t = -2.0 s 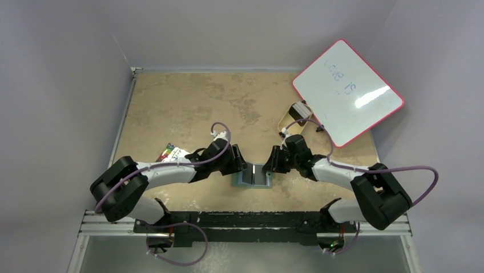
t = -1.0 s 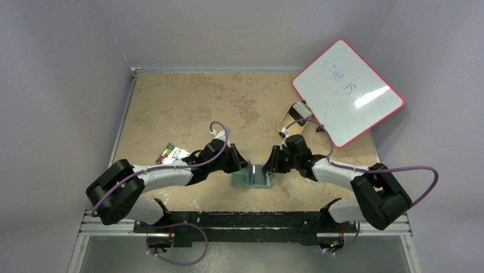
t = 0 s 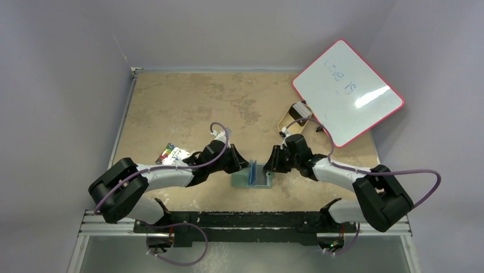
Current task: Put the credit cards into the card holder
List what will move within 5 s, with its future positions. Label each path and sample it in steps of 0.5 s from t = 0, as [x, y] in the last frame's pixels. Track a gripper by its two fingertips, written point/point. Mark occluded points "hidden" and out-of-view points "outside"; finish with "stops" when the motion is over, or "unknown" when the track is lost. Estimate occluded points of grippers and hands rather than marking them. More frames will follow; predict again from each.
robot's left gripper: [250, 165]/[250, 165] [247, 167]/[247, 167] [241, 166]/[242, 166] [237, 165]/[241, 164] [220, 154]/[235, 153] [206, 153]/[222, 154] stops
robot's right gripper: [264, 168]/[268, 168] [266, 163]/[271, 164] [265, 150]/[270, 150] [265, 147]/[272, 147] [289, 108]/[300, 107] [298, 114]/[308, 110] [300, 113]/[306, 110] [301, 112]/[305, 110] [302, 111]/[305, 110] [304, 107]/[305, 107] [295, 109]/[295, 109]

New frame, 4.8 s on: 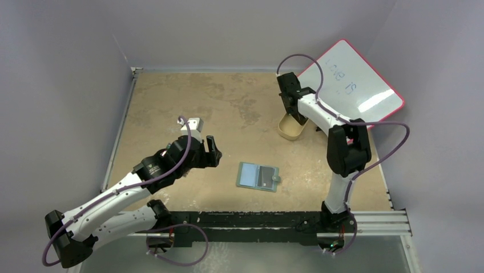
green card holder: [258, 176] [258, 176] [258, 176] [257, 176] [253, 175] [249, 173] stops
black credit card: hidden [281, 116] [251, 158] [254, 167] [251, 167] [248, 167] [252, 168] [252, 175] [249, 174] stops
robot's left gripper: [204, 153]/[220, 154] [211, 156]/[226, 156] [224, 163]/[230, 163] [231, 170]/[236, 170] [233, 173]/[239, 172] [223, 169]/[229, 167] [232, 172]/[233, 172] [227, 174]/[228, 174] stops
robot's right gripper: [298, 109]/[298, 109] [284, 113]/[284, 113] [255, 159]/[255, 159] [259, 168]/[259, 168] [262, 173]/[262, 173] [252, 167]/[252, 167] [255, 166]/[255, 166] [257, 176]/[257, 176] [253, 173]/[253, 173] [252, 170]/[252, 170] [249, 170]/[249, 170]

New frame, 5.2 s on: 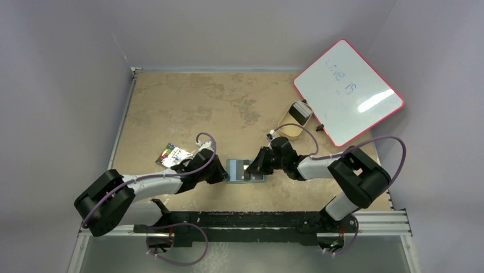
black credit card: [250, 170] [250, 171] [249, 171] [241, 173] [237, 173] [237, 173] [236, 173] [236, 173] [236, 173] hidden hidden
robot's left gripper: [229, 176]/[229, 176] [227, 175]/[229, 175] [223, 176]/[224, 176] [225, 176]/[226, 175] [224, 175]/[227, 174] [222, 173]/[229, 171] [222, 174]/[230, 171] [222, 173]/[230, 171] [221, 174]/[231, 171] [230, 173]/[238, 169] [241, 163]/[247, 160]
robot's right gripper: [247, 169]/[248, 170] [250, 164]/[255, 166] [244, 165]/[249, 166] [238, 169]/[243, 169] [240, 168]/[245, 168] [255, 159]/[262, 159] [255, 162]/[264, 161] [261, 163]/[266, 162] [265, 163]/[265, 163] [268, 164]/[268, 164] [260, 164]/[260, 164]

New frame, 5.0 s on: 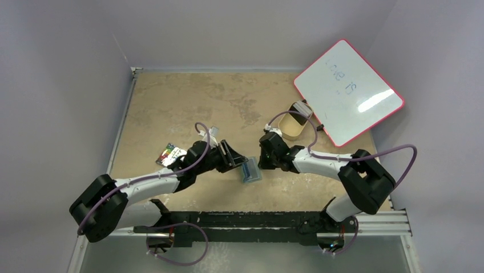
robot's left gripper: [242, 162]/[247, 159] [240, 167]/[246, 164] [215, 158]/[216, 157] [209, 176]/[209, 176] [228, 170]/[229, 170] [238, 164]/[239, 163] [242, 165]/[244, 164] [244, 164]/[246, 163] [246, 163]/[248, 162] [248, 163]/[250, 163] [252, 161]/[254, 160]

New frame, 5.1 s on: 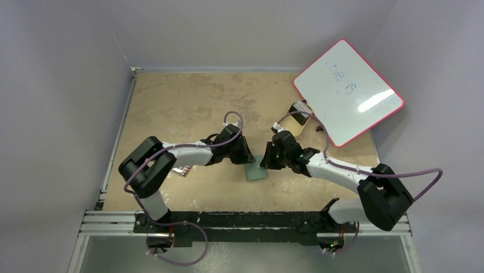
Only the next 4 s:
robot's left gripper: [252, 161]/[254, 160] [252, 161]/[254, 160] [252, 161]/[254, 160] [252, 161]/[254, 160] [252, 161]/[254, 160] [250, 161]/[252, 160] [228, 146]/[240, 143] [201, 122]/[218, 120] [197, 127]/[213, 125]
robot's right gripper: [261, 164]/[263, 164] [258, 165]/[260, 166] [259, 166]/[259, 166] [258, 165]/[259, 165] [258, 166]/[259, 166] [257, 166]/[258, 166] [253, 145]/[258, 145] [264, 129]/[284, 129] [266, 130]/[285, 130]

